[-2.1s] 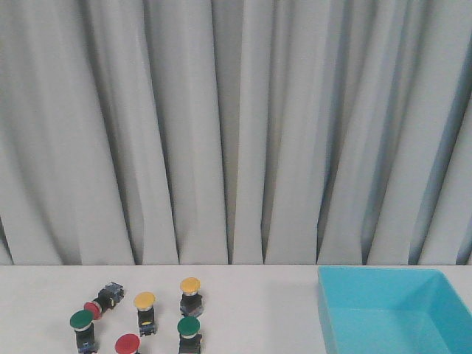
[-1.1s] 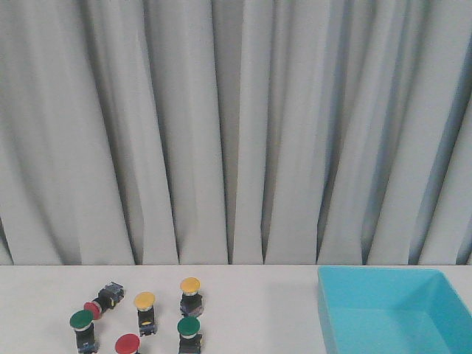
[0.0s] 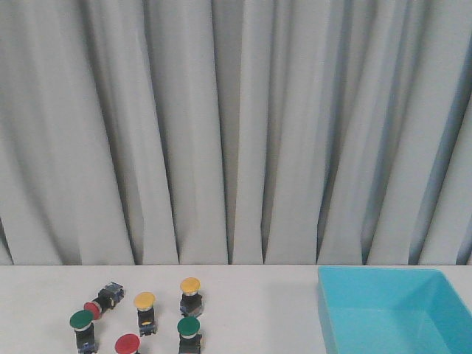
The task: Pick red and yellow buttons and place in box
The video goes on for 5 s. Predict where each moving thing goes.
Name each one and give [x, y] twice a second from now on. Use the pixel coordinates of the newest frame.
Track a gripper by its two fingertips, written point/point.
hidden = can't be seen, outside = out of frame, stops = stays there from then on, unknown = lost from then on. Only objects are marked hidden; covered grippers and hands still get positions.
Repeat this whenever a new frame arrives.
robot's left gripper: outside outside outside outside [6, 219]/[36, 224] [107, 272]/[130, 277] [119, 314]/[140, 319] [119, 336]/[140, 341] [120, 334]/[141, 339] [122, 353]/outside [122, 351]/outside

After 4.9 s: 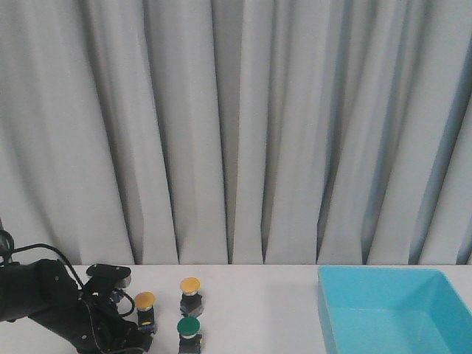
red push button: hidden [129, 329] [159, 236] [172, 205] [185, 174] [190, 164] [190, 165] [190, 164] [190, 164] [196, 152] [281, 86]
robot's left gripper: [122, 352]/outside [121, 317]/[138, 321] [143, 224]/[158, 225] [163, 154]/[176, 148] [165, 156]/[177, 150] [166, 159]/[179, 153] [167, 160]/[179, 154] [167, 159]/[179, 152] [167, 158]/[179, 152] [162, 156]/[183, 145] [161, 157]/[183, 145]
robot's right gripper: outside outside [398, 236]/[431, 208] [314, 186]/[338, 148] [216, 207]/[243, 166] [184, 177]/[214, 139] [171, 193]/[199, 156] [176, 188]/[194, 163] [176, 188]/[194, 164] [184, 178]/[201, 155] [242, 103]/[266, 85]

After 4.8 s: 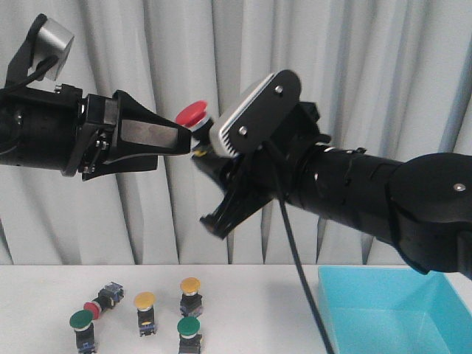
red push button: [205, 137] [382, 20] [385, 173] [384, 311] [373, 344] [364, 348] [359, 350] stops
robot's left gripper: [161, 155]/[184, 144] [148, 174]/[173, 171] [124, 194]/[146, 200] [122, 200]/[143, 206] [122, 203]/[143, 210] [122, 203]/[143, 210] [122, 204]/[143, 210] [101, 217]/[123, 228] [97, 239]/[120, 249] [90, 224]/[119, 232] [120, 245]/[146, 250]
robot's right gripper: [202, 154]/[221, 134] [381, 32]/[412, 23] [422, 206]/[445, 204] [370, 337]/[388, 338] outside outside [374, 296]/[400, 297] [389, 214]/[391, 213] outside outside outside

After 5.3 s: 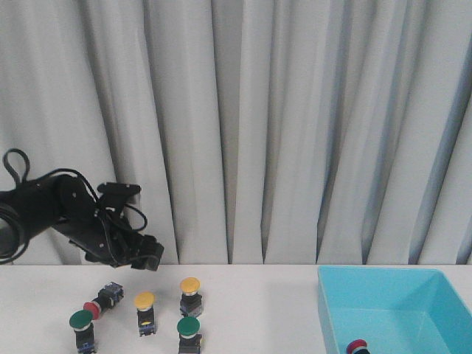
yellow push button: [146, 313] [146, 313] [146, 313] [146, 310] [147, 307] [154, 272] [172, 194] [190, 116] [203, 80] [209, 104] [212, 114]
robot's left gripper: [129, 261]/[155, 266] [134, 293]/[158, 297] [134, 302]/[159, 306] [144, 299]/[162, 300] [145, 300]/[161, 301] [141, 260]/[157, 261] [128, 174]/[146, 173] [168, 77]/[179, 62] [178, 51]/[185, 31] [188, 82]/[193, 64] [189, 87]/[194, 70]
robot's right gripper: outside outside outside outside outside outside [462, 224]/[463, 223] [349, 115]/[366, 98] [258, 138]/[286, 98] [252, 138]/[281, 97] [232, 149]/[259, 112]

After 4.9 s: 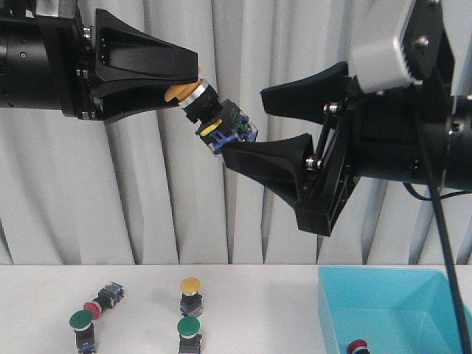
yellow push button: [212, 114] [212, 114] [210, 115] [209, 116] [213, 109] [306, 103] [391, 135] [390, 263] [387, 292] [383, 322] [381, 344]
robot's left gripper: [189, 87]/[194, 70] [189, 87]/[194, 70] [189, 87]/[194, 70] [189, 88]/[194, 70] [186, 91]/[193, 71] [183, 94]/[193, 73] [158, 139]/[173, 136] [158, 150]/[164, 150] [158, 151]/[164, 150] [154, 155]/[160, 155] [154, 156]/[160, 156]
robot's right gripper: [235, 147]/[262, 108] [224, 154]/[250, 118] [221, 152]/[242, 124] [224, 148]/[240, 127] [227, 142]/[243, 122] [268, 74]/[290, 59] [412, 162]/[434, 157] [388, 288]/[406, 288] [385, 348]/[403, 347] [386, 353]/[404, 352] [387, 338]/[409, 337]

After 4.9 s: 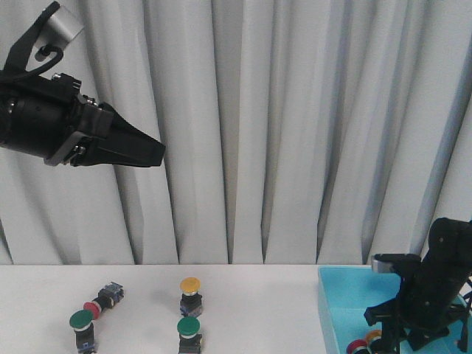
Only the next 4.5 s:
robot's left gripper: [154, 156]/[160, 156] [153, 157]/[159, 157] [125, 212]/[132, 214] [91, 336]/[99, 340] [80, 341]/[87, 346] [79, 341]/[86, 346] [10, 334]/[20, 339] outside stops
robot's right gripper: [386, 348]/[407, 347] [397, 264]/[411, 263] [421, 187]/[421, 187] outside outside stops

